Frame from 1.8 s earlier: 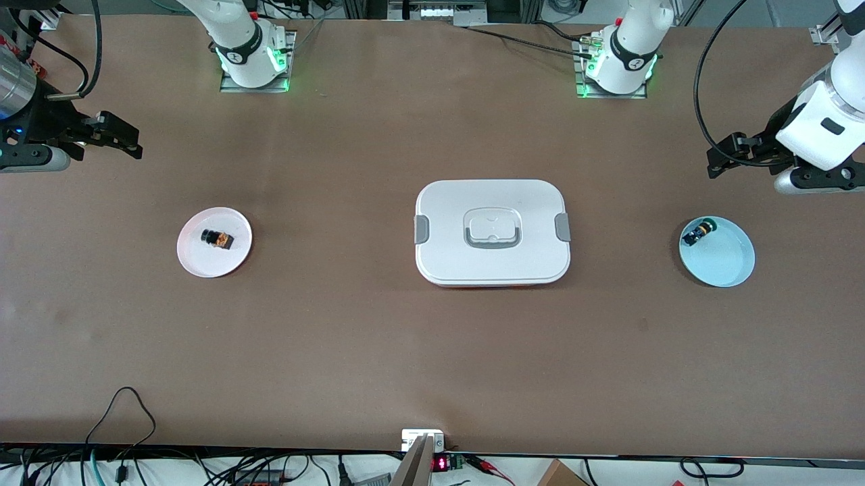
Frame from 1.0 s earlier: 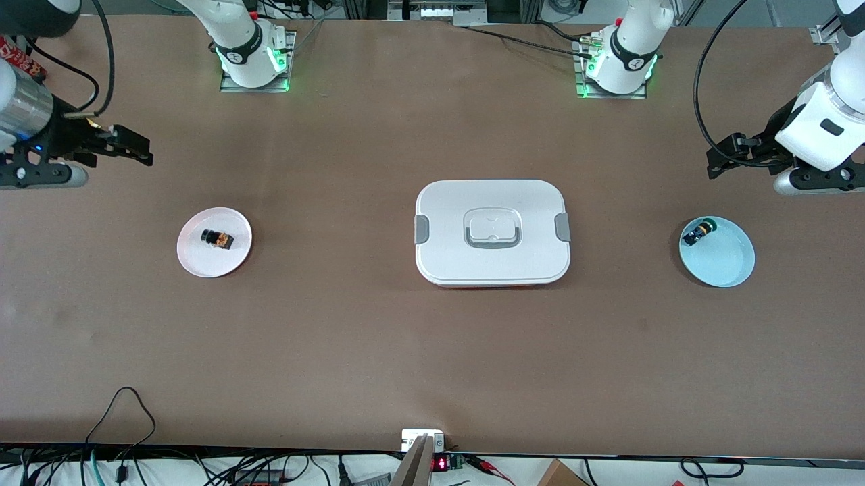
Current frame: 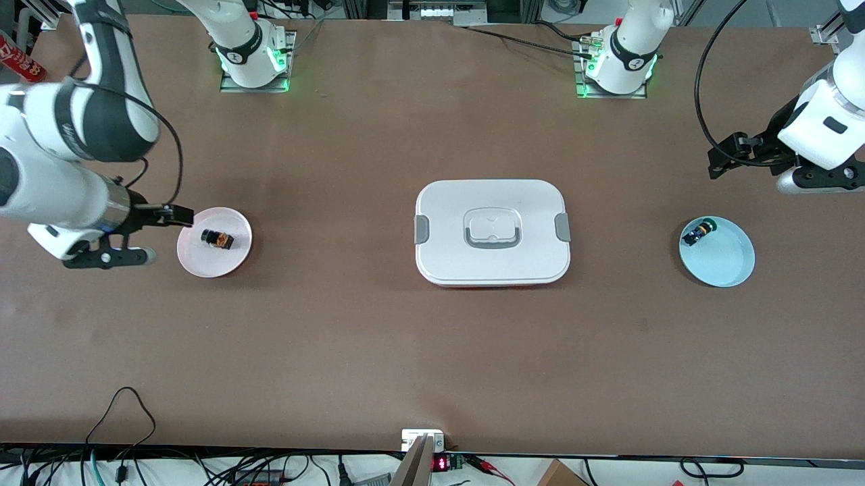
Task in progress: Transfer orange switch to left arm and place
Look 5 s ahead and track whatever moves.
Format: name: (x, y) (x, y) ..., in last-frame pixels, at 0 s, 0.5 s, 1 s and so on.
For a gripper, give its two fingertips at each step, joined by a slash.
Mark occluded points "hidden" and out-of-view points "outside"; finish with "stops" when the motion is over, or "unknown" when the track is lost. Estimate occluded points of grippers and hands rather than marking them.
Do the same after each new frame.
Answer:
orange and black switch: (218, 239) (218, 239) (218, 239) (218, 239) (218, 239) (218, 239) (219, 239) (219, 240) (230, 234) (272, 219) (325, 197)
robot's left gripper: (713, 174)/(769, 171) (715, 174)/(771, 171) (709, 176)/(765, 173) (713, 176)/(769, 173) (710, 176)/(766, 173) (710, 175)/(766, 173) (710, 175)/(766, 173) (710, 175)/(766, 173) (709, 175)/(765, 173) (691, 198)/(743, 196) (673, 182)/(725, 182)
robot's right gripper: (142, 224)/(188, 223) (177, 249)/(219, 247) (193, 239)/(229, 243) (195, 227)/(229, 232) (197, 230)/(230, 237) (205, 233)/(237, 241) (211, 234)/(235, 239) (204, 235)/(230, 235) (206, 236)/(236, 231) (248, 233)/(277, 215) (304, 226)/(318, 193)

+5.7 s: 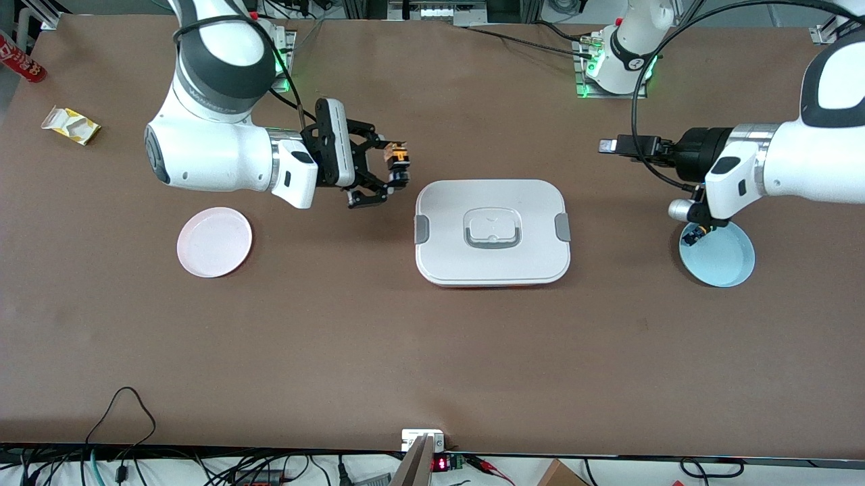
orange and black switch: (397, 165) (425, 158) (444, 161) (461, 158) (460, 159) (460, 161) (460, 162) (464, 163) (486, 167) (552, 181) (607, 193)
robot's left gripper: (601, 145)/(631, 154) (566, 135)/(581, 151) (532, 140)/(534, 158) (484, 137)/(486, 157) (460, 128)/(465, 149) (460, 141)/(463, 152) (460, 142)/(463, 152) (462, 144)/(465, 154) (484, 148)/(488, 159) (540, 156)/(550, 169) (621, 176)/(634, 188)
robot's right gripper: (402, 184)/(396, 149) (435, 179)/(427, 143) (457, 180)/(450, 143) (470, 177)/(465, 140) (470, 178)/(465, 141) (469, 180)/(464, 143) (465, 186)/(459, 137) (460, 190)/(455, 141) (416, 197)/(411, 146) (358, 206)/(350, 154) (336, 200)/(329, 154)

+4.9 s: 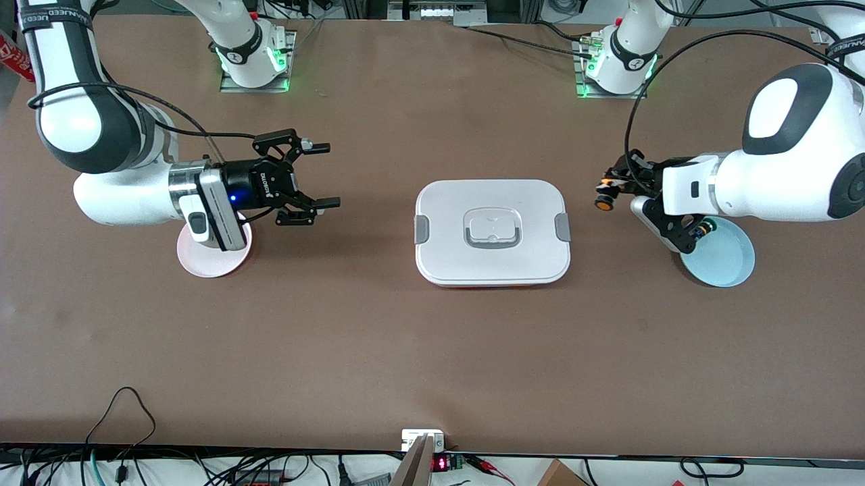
orange and black switch: (607, 193) hidden hidden hidden hidden (724, 267) (726, 266) (727, 266) hidden (727, 266) (727, 266)
robot's left gripper: (610, 174)/(622, 186) (662, 198)/(675, 211) (697, 238)/(707, 252) (717, 243)/(726, 257) (727, 247)/(735, 261) (733, 254)/(739, 269) (734, 251)/(745, 277) (756, 233)/(771, 271) (721, 212)/(753, 244) (687, 200)/(734, 212) (703, 207)/(753, 210)
robot's right gripper: (340, 199)/(331, 150) (322, 214)/(327, 180) (271, 205)/(296, 189) (173, 172)/(218, 165) (81, 172)/(140, 173) (85, 192)/(140, 192) (92, 175)/(145, 174) (89, 171)/(143, 168) stops

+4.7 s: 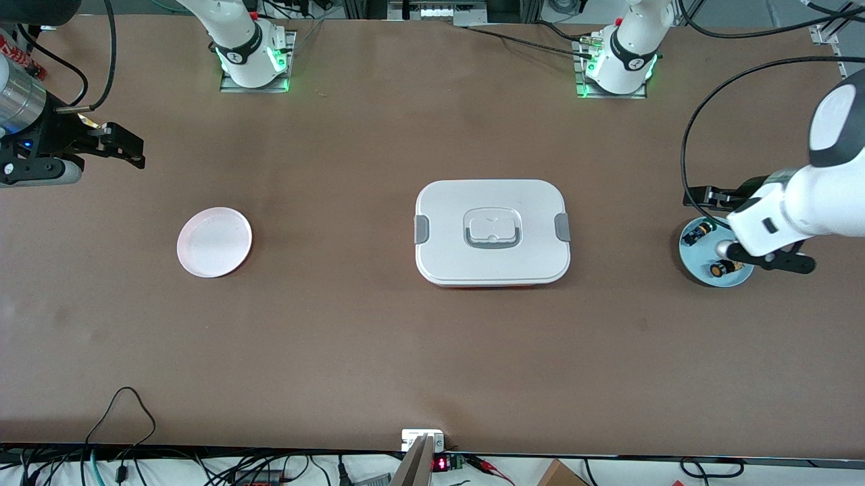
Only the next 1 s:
robot's left gripper: (688, 200)/(736, 209) (713, 205)/(766, 207) (710, 198)/(763, 202)

